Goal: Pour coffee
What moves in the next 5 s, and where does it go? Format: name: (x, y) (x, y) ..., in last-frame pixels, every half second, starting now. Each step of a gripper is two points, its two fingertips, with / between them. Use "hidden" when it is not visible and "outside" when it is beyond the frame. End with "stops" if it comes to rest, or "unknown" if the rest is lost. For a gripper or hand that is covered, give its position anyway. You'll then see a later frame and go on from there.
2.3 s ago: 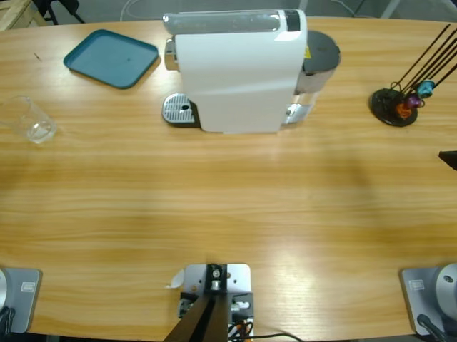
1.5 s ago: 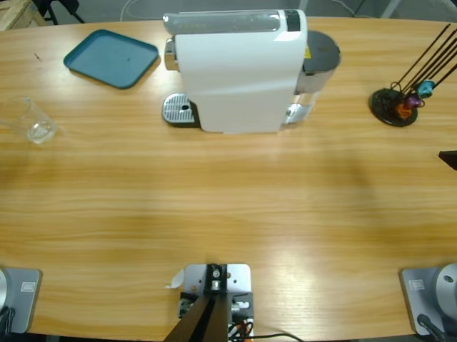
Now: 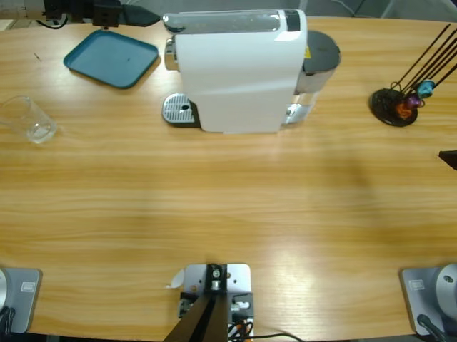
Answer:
silver coffee machine lever: (221, 22) (240, 17) (259, 11) (274, 7) stops
robot's left gripper: (147, 15)/outside (158, 9)/(158, 9) (159, 13)/(159, 13) outside (96, 7)/(137, 55) (55, 104)/(83, 158) (50, 100)/(81, 150) (53, 102)/(84, 151) stops
robot's right gripper: outside outside outside outside outside (427, 97)/(452, 97) (423, 96)/(439, 97) (427, 97)/(433, 98) (418, 96)/(446, 99) (415, 95)/(450, 99) (422, 92)/(438, 94)

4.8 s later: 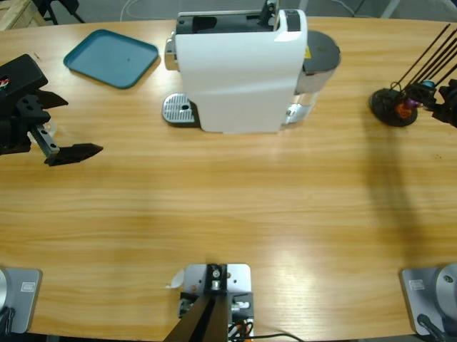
teal coffee capsule: (426, 89) (425, 88) (425, 88) (441, 76) (455, 55) hidden (372, 44) (221, 46) (186, 13) (182, 6) (194, 6)
robot's left gripper: (53, 103)/(85, 151) (53, 103)/(85, 151) (53, 103)/(85, 151) (56, 105)/(88, 152) (58, 107)/(90, 153) (59, 105)/(91, 151) (55, 104)/(88, 152) (35, 95)/(72, 144) (38, 96)/(76, 143) (41, 101)/(79, 147) (44, 108)/(80, 153)
robot's right gripper: (421, 91)/(442, 94) (430, 93)/(430, 93) (431, 93)/(431, 93) (452, 82)/(452, 82) outside outside (400, 47)/(400, 47) (242, 30)/(242, 30) outside outside outside

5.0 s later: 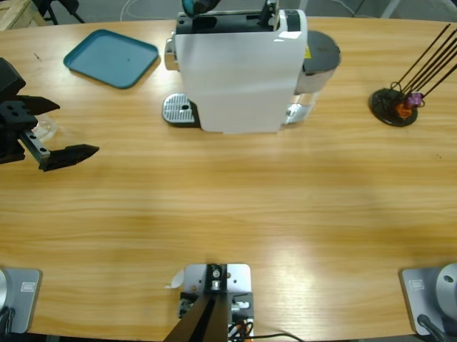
silver coffee machine lever: (274, 7) (274, 7) (274, 7) (274, 7) (274, 7) (273, 7) (265, 8) (251, 9) (235, 16) (221, 22) (221, 22)
robot's left gripper: (44, 108)/(80, 153) (44, 108)/(81, 152) (45, 108)/(81, 152) (45, 107)/(83, 150) (41, 104)/(81, 140) (33, 91)/(76, 123) (33, 91)/(76, 124) (29, 92)/(72, 125) (29, 92)/(72, 125) (29, 92)/(72, 125) outside/(14, 81)
robot's right gripper: outside (204, 3)/(204, 3) (200, 43)/outside outside (319, 16)/(319, 16) outside outside outside (182, 6)/(182, 6) (163, 17)/(219, 21) outside

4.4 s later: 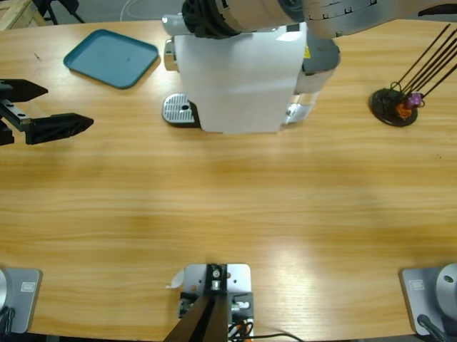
clear glass cup: (27, 119) (27, 119) (27, 119) (27, 119) (27, 119) (27, 119) (29, 119) (33, 118) (41, 113) (60, 96) (94, 75)
robot's left gripper: (29, 92)/(72, 125) outside/(24, 85) outside/(7, 120) outside/(16, 114) outside/(35, 119) outside/(42, 116) outside/(41, 110) (21, 116)/(32, 114) (31, 115)/(31, 115) (38, 94)/(38, 94) (95, 74)/(95, 74)
robot's right gripper: (188, 20)/(195, 20) outside (253, 88)/(306, 47) (256, 104)/(306, 62) (224, 110)/(274, 73) (220, 120)/(267, 84) (219, 121)/(266, 85) (218, 124)/(264, 88) (218, 124)/(264, 88) (261, 101)/(313, 56) (376, 147)/(416, 89)

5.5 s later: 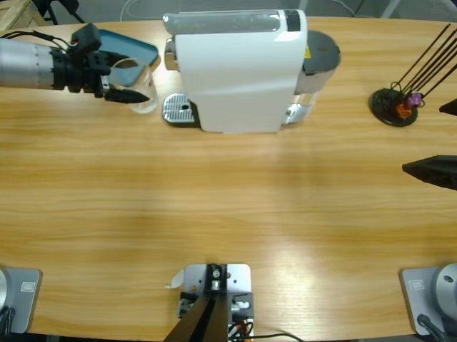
clear glass cup: (134, 85) (159, 91) (170, 94) stops
robot's left gripper: (132, 80)/(132, 80) (164, 86)/(164, 86) (165, 68)/(171, 107) (163, 70)/(171, 108) (114, 55)/(131, 97) (89, 59)/(112, 98) (80, 61)/(105, 99) stops
robot's right gripper: (435, 168)/outside (430, 175)/outside (428, 173)/outside (426, 175)/outside (454, 70)/outside outside outside outside outside (300, 2)/(300, 2) outside

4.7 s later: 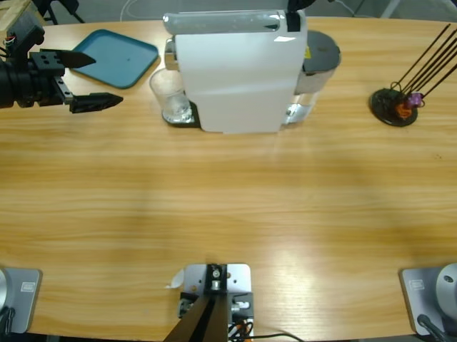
robot's left gripper: (81, 62)/(106, 100) (80, 60)/(105, 98) (79, 59)/(105, 97) (79, 60)/(105, 97) (81, 60)/(106, 98) (80, 49)/(106, 89) (95, 54)/(119, 97) (94, 60)/(118, 101) stops
robot's right gripper: (276, 8)/outside outside outside outside outside (389, 129)/(434, 93) (392, 170)/(428, 128) (393, 170)/(428, 126) (387, 171)/(422, 128) (379, 173)/(414, 131) (379, 173)/(414, 131)

